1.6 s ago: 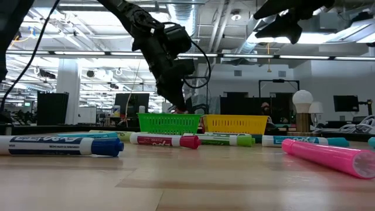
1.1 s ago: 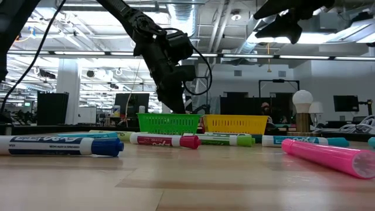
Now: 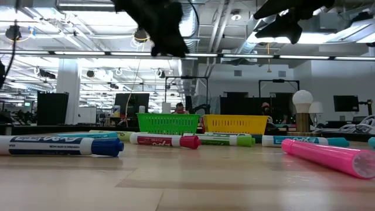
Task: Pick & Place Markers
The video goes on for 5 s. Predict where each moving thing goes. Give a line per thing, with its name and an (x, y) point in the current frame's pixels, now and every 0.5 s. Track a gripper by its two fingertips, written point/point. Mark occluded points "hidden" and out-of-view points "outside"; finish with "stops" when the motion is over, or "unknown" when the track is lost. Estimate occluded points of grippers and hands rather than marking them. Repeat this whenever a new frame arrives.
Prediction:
robot's left gripper: (185, 61)/(188, 56) (145, 33)/(146, 23) (113, 52)/(112, 38) (111, 72)/(110, 62) (83, 108)/(84, 98) (44, 85)/(40, 69) (60, 70)/(49, 52) (58, 108)/(57, 99) (92, 105)/(99, 97) (87, 135)/(95, 132) (77, 154)/(87, 153)

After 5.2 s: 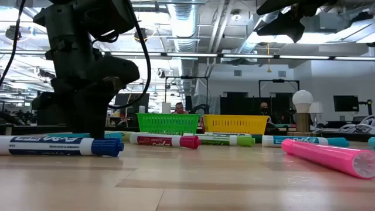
teal highlighter: (85, 138) (107, 91) (129, 44) (155, 15) (173, 2) (176, 5) (174, 8) (174, 13) (183, 29) (209, 52) (221, 77)
robot's left gripper: (84, 149)/(94, 147) (86, 147)/(92, 146) (126, 67)/(130, 61) (173, 2)/outside (179, 9)/(180, 2) (180, 10)/(182, 3) (180, 12)/(182, 5) (180, 12)/(182, 4) (162, 11)/outside (143, 29)/(147, 9) (140, 44)/(144, 27)
robot's right gripper: (258, 15)/(258, 34) (258, 15)/(258, 34) outside/(250, 15) outside/(219, 8) outside/(188, 19) outside/(170, 18) (167, 5)/(168, 12) (168, 11)/(168, 16) (171, 25)/(172, 30) (212, 66)/(213, 68) (224, 82)/(225, 82)

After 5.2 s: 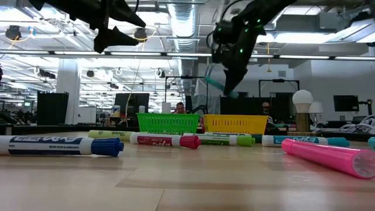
teal highlighter: (221, 87) (226, 109) (226, 112) hidden hidden hidden hidden hidden hidden hidden hidden
robot's left gripper: (140, 44)/(145, 27) (141, 42)/(146, 25) (141, 42)/(147, 25) (141, 41)/(147, 25) (141, 41)/(147, 25) (141, 41)/(147, 24) (143, 37)/(145, 17) (140, 57)/(140, 39) (121, 113)/(116, 105) (112, 140)/(107, 140) (110, 146)/(108, 146)
robot's right gripper: (225, 94)/(225, 95) (232, 116)/(231, 116) (232, 120)/(232, 120) (232, 124)/(232, 123) (231, 124)/(230, 123) (227, 112)/(228, 112) (215, 37)/(214, 43) (233, 11)/(232, 19) (245, 14)/(242, 23) (247, 15)/(245, 24) (249, 11)/(246, 21)

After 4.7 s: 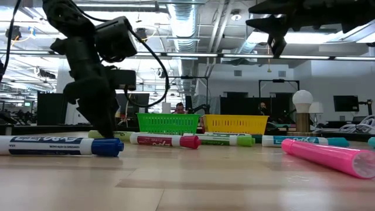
yellow highlighter: (115, 136) (109, 136) (121, 102) (144, 45) (158, 12) (158, 13) (159, 16) (173, 29) (208, 52) (231, 62) hidden
robot's left gripper: (111, 145)/(107, 147) (109, 146)/(108, 146) (127, 93)/(127, 90) (157, 20)/(157, 15) (162, 15)/(162, 9) (162, 15)/(162, 9) (163, 20)/(164, 14) (163, 24)/(163, 10) (156, 19)/outside (153, 36)/(156, 21) (151, 41)/(154, 27)
robot's right gripper: (248, 13)/(246, 23) (249, 12)/(246, 22) (245, 9)/(243, 19) outside/(207, 18) (171, 3)/(171, 24) (157, 2)/(157, 22) (158, 9)/(158, 13) (163, 16)/(164, 20) (206, 46)/(207, 48) (223, 70)/(223, 71) (215, 104)/(215, 104)

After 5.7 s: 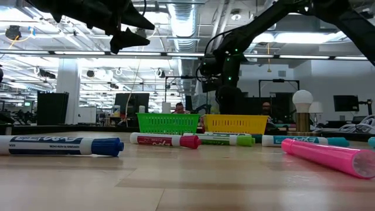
robot's right gripper: (221, 122)/(221, 122) (221, 121)/(220, 121) (214, 93)/(214, 94) outside/(241, 4) outside outside outside outside outside outside outside

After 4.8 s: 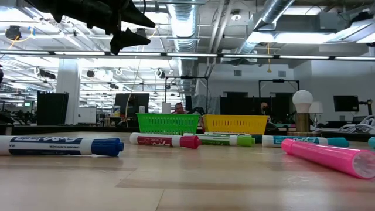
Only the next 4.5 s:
orange highlighter: hidden hidden hidden hidden (223, 28) (225, 74) hidden hidden hidden hidden
robot's right gripper: outside outside outside (245, 11)/(245, 15) (222, 36)/(223, 38) (223, 83)/(224, 83) (227, 109)/(228, 109) (229, 125)/(229, 124) (229, 126)/(228, 125) (224, 97)/(222, 96)

